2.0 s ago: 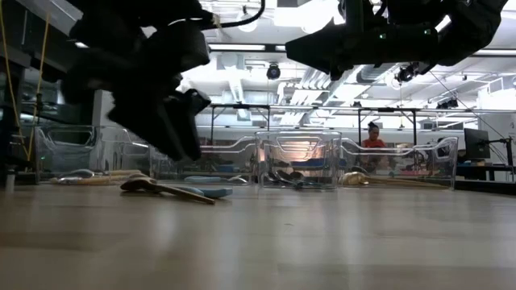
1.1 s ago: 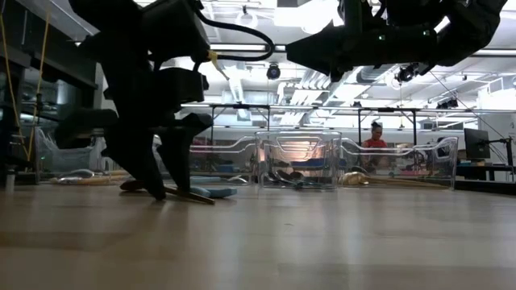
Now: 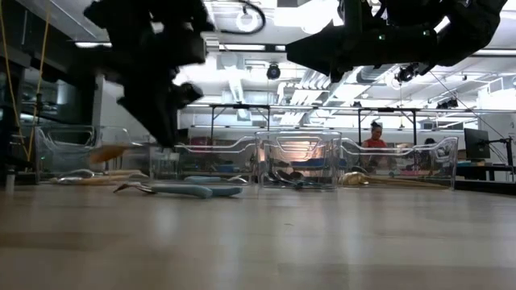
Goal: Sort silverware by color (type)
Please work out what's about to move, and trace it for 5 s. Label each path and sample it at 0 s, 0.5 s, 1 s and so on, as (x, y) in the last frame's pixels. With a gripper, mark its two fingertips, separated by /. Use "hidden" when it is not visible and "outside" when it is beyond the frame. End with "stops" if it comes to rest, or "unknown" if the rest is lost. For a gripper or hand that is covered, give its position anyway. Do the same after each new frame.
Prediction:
gold spoon: (150, 150) (207, 64) (214, 64) (226, 70) (243, 77) (245, 71) (253, 77) (254, 77) (262, 81) (295, 68) (318, 59)
robot's left gripper: (172, 145)/(172, 145) (221, 45)/(220, 45) (225, 46)/(225, 46) (242, 51)/(242, 51) (255, 55)/(255, 55) (257, 48)/(257, 47) (263, 55)/(263, 55) (266, 54)/(266, 54) (265, 63)/(266, 59) (230, 32)/(229, 25) (201, 29)/(200, 22)
robot's right gripper: (286, 50)/(287, 56) (286, 52)/(287, 58) (286, 37)/(286, 44) (276, 31)/(277, 39) (259, 31)/(262, 44) (259, 29)/(262, 42) (259, 31)/(263, 43) (261, 42)/(261, 43) (263, 44)/(263, 44) (306, 28)/(306, 28) (326, 16)/(326, 17)

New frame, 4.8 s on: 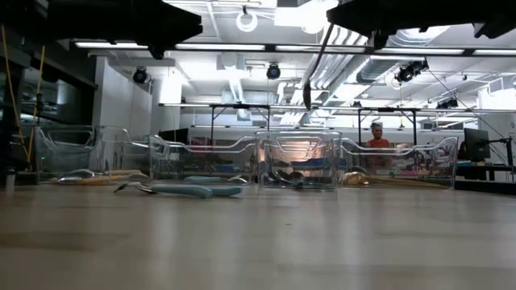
gold spoon: (318, 59) (318, 59) (334, 63) (373, 110) (389, 157) (393, 165) (395, 172) (397, 179) stops
robot's right gripper: (327, 17)/(327, 17) (326, 16)/(326, 16) (326, 33)/(326, 33) (358, 96)/(359, 96) (371, 146)/(371, 146) (370, 159)/(370, 159) (369, 160)/(371, 158) (379, 140)/(382, 138) (342, 66)/(345, 71) (302, 34)/(300, 44) (304, 22)/(301, 30)

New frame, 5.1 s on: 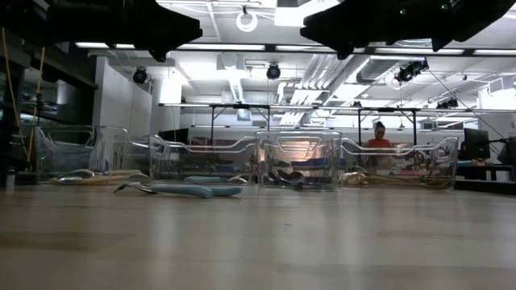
fork with light blue handle: (168, 190) (168, 190) (168, 190) (168, 190) (169, 190) (171, 190) (173, 190) (170, 191) (171, 151) (181, 111) (197, 78)
spoon with light blue handle: (193, 191) (193, 191) (193, 191) (190, 184) (188, 177) (190, 184) (191, 188) (183, 186) (180, 187) stops
robot's left gripper: (202, 32)/(200, 25) (202, 32)/(200, 25) (209, 47)/(203, 41) (187, 155)/(177, 156) (187, 186)/(179, 190) (187, 180)/(177, 183) (183, 189)/(173, 194) (175, 204)/(172, 205) (184, 160)/(182, 160) (221, 66)/(220, 65) (219, 42)/(219, 40)
robot's right gripper: (304, 23)/(301, 32) (304, 23)/(301, 32) (304, 23)/(301, 32) (304, 26)/(301, 35) (304, 28)/(301, 37) (304, 29)/(301, 37) (304, 29)/(301, 37) (304, 29)/(301, 37) (305, 31)/(302, 40) (305, 32)/(302, 41) (290, 22)/(288, 31)

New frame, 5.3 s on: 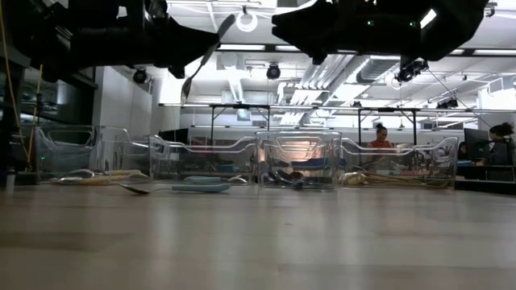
fork with light blue handle: (206, 58) (207, 60) (217, 52) (226, 59) (226, 59) (226, 59) (226, 59) (227, 63) (228, 68) (203, 64) (180, 52)
robot's left gripper: (220, 42)/(219, 41) (220, 44)/(220, 43) (237, 40)/(237, 39) (240, 40)/(240, 39) (240, 41)/(240, 38) (240, 43)/(240, 40) (241, 50)/(240, 43) (246, 54)/(247, 48) (246, 59)/(246, 57) (222, 62)/(222, 61) (191, 45)/(191, 43)
robot's right gripper: (273, 21)/(273, 30) (272, 27)/(271, 35) (253, 18)/(253, 28) (240, 21)/(241, 31) (240, 23)/(240, 26) (240, 24)/(240, 27) (240, 23)/(240, 26) (239, 28)/(239, 31) (238, 31)/(239, 39) (253, 34)/(254, 47) (277, 52)/(281, 60)

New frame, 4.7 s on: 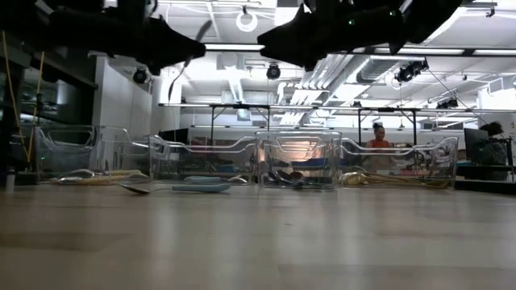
fork with light blue handle: (189, 60) (175, 47) (179, 49) (183, 58) (193, 92) (204, 126) (203, 155) (200, 163) (199, 163) (197, 166) (194, 170)
robot's left gripper: (206, 52)/(206, 51) (190, 38)/(190, 37) (195, 39)/(195, 38) (196, 41)/(196, 40) (212, 70)/(213, 69) (219, 110)/(220, 111) (213, 153)/(214, 154) (211, 153)/(211, 154) (213, 154)/(214, 155) (209, 158)/(210, 158) (204, 163)/(205, 164)
robot's right gripper: (259, 42)/(261, 52) (307, 50)/(310, 61) (312, 28)/(309, 42) (311, 36)/(308, 49) (311, 37)/(308, 50) (310, 41)/(308, 54) stops

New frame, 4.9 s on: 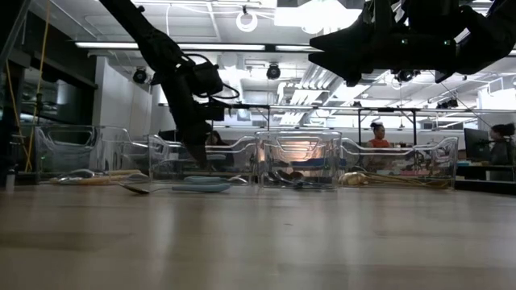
robot's left gripper: (203, 164)/(204, 164) (204, 163)/(205, 164) (203, 161)/(206, 164) (224, 99)/(228, 95) (207, 49)/(202, 39) (201, 40)/(197, 30) (201, 39)/(197, 29) (201, 37)/(198, 28) (201, 37)/(198, 27) (201, 37)/(198, 27) (212, 64)/(211, 56)

